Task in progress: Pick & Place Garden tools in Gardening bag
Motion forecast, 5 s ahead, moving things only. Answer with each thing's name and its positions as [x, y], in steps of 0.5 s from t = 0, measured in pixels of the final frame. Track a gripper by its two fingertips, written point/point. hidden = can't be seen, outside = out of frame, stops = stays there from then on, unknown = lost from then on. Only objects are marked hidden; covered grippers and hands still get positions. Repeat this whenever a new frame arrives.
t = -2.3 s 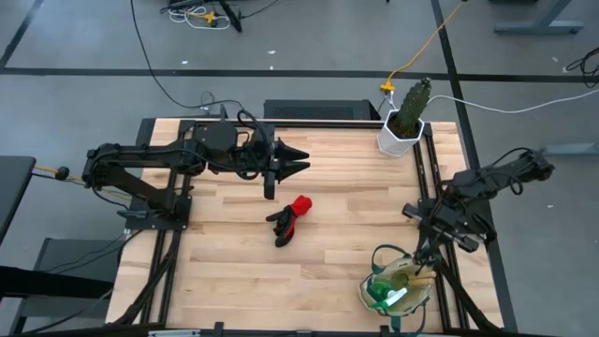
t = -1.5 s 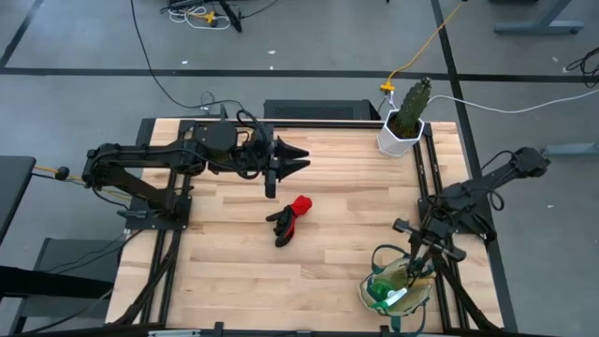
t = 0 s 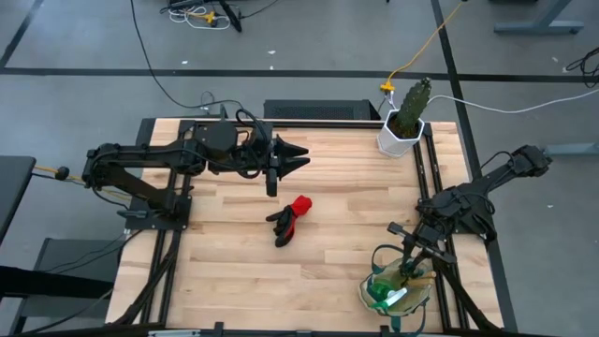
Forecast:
robot's left gripper: [308, 151]/[310, 159] [308, 151]/[310, 160] [308, 151]/[310, 160] [308, 151]/[310, 160] [308, 151]/[310, 160] [306, 161]/[307, 170] [294, 183]/[294, 192] [280, 198]/[280, 205] [282, 206]/[284, 213] [266, 203]/[273, 217] [264, 200]/[269, 218]
robot's right gripper: [408, 273]/[404, 270] [401, 272]/[390, 265] [401, 272]/[388, 262] [397, 267]/[384, 256] [387, 246]/[376, 232] [382, 212]/[375, 197] [375, 206]/[370, 191] [370, 208]/[366, 193] [367, 206]/[363, 191] [365, 202]/[363, 187] [365, 200]/[363, 185]

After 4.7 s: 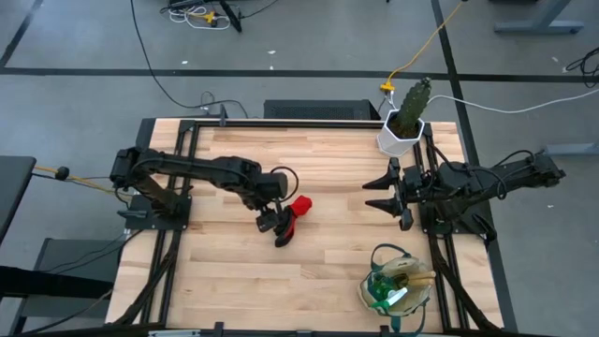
red and black gardening glove: [289, 219] [289, 219] [289, 219] [289, 219] [289, 219] [289, 219] [288, 218] [288, 218] [291, 220] [303, 212] [317, 188]
robot's left gripper: [264, 203]/[271, 219] [264, 205]/[266, 224] [263, 205]/[263, 224] [271, 210]/[274, 227] [274, 211]/[279, 226] [275, 210]/[280, 225] [275, 214]/[279, 223] [277, 219]/[278, 221] [277, 223]/[277, 223] [290, 216]/[290, 217] [305, 189]/[305, 189]

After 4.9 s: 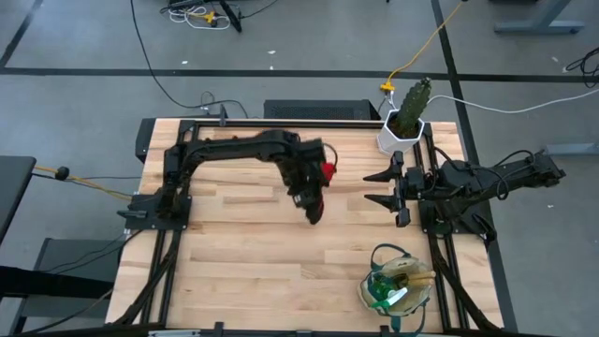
red and black gardening glove: [315, 190] [325, 181] [333, 174] [339, 171] [343, 172] [346, 173] [348, 173] [351, 176] stops
robot's left gripper: [301, 194]/[302, 195] [315, 177]/[315, 177] [319, 180]/[319, 180] [326, 178]/[326, 178] [333, 178]/[334, 178] [337, 179]/[338, 179] stops
robot's right gripper: [365, 195]/[364, 179] [364, 189]/[365, 173] [363, 185]/[366, 167] [362, 182]/[369, 157] [362, 186]/[366, 162] [364, 187]/[365, 165] [360, 183]/[367, 158] [354, 192]/[360, 166] [353, 191]/[360, 164] [354, 188]/[359, 168] [355, 188]/[358, 174]

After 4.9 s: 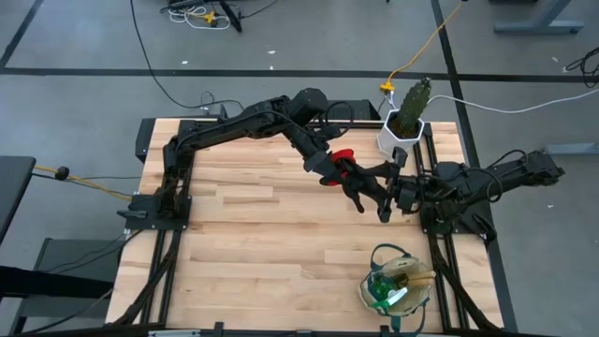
red and black gardening glove: [351, 178] [350, 177] [350, 177] [352, 176] [355, 178] [352, 182] [349, 187] [351, 188] [361, 186] [369, 194] [373, 199]
robot's left gripper: [340, 181]/[340, 181] [340, 181]/[340, 182] [340, 181]/[340, 182] [341, 179]/[341, 180] [340, 174]/[342, 177] [328, 163]/[330, 167] [319, 141]/[321, 147] [319, 136]/[322, 147] [322, 143]/[324, 156] [321, 142]/[324, 155] [295, 144]/[297, 153]
robot's right gripper: [355, 188]/[358, 173] [355, 186]/[357, 176] [356, 183]/[357, 179] [356, 181]/[356, 180] [356, 181]/[356, 180] [356, 182]/[356, 180] [355, 183]/[356, 181] [355, 185]/[356, 183] [370, 180]/[370, 178] [381, 188]/[381, 186] [381, 191]/[381, 189]

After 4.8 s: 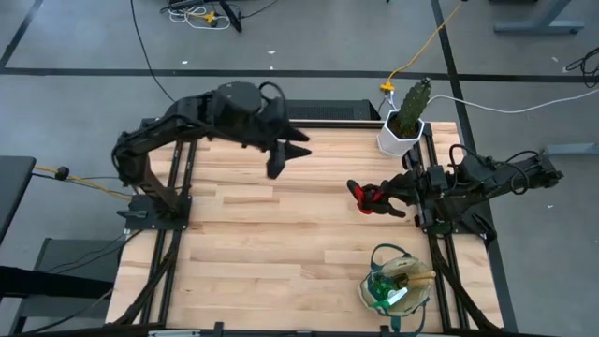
red and black gardening glove: [373, 198] [373, 199] [373, 200] [377, 202] [382, 205] [386, 211] [392, 223] [402, 244] [430, 272] [439, 281] [435, 281]
robot's left gripper: [309, 139]/[311, 151] [277, 149]/[277, 151] [246, 139]/[246, 140] [250, 140]/[250, 140] [261, 142]/[261, 142] [268, 155]/[268, 156] [255, 160]/[255, 160] stops
robot's right gripper: [382, 191]/[381, 189] [381, 192]/[381, 190] [381, 193]/[380, 191] [383, 197]/[383, 196] [390, 196]/[390, 196] [392, 203]/[392, 203] [396, 209]/[396, 209] [407, 232]/[407, 232] [432, 260]/[432, 259] [442, 272]/[442, 272] [435, 274]/[435, 274]

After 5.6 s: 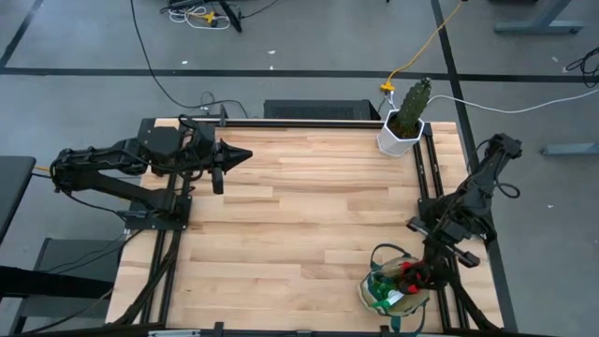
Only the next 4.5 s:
red and black gardening glove: [421, 277] [413, 280] [411, 280] stops
robot's right gripper: [425, 270]/[425, 270] [419, 273]/[418, 273] [416, 270]/[416, 270] [411, 272]/[410, 272] [409, 272]/[409, 272] [409, 272]/[403, 267] [417, 278]/[404, 268] [425, 279]/[405, 264] [419, 264]/[403, 247] [409, 245]/[401, 233]

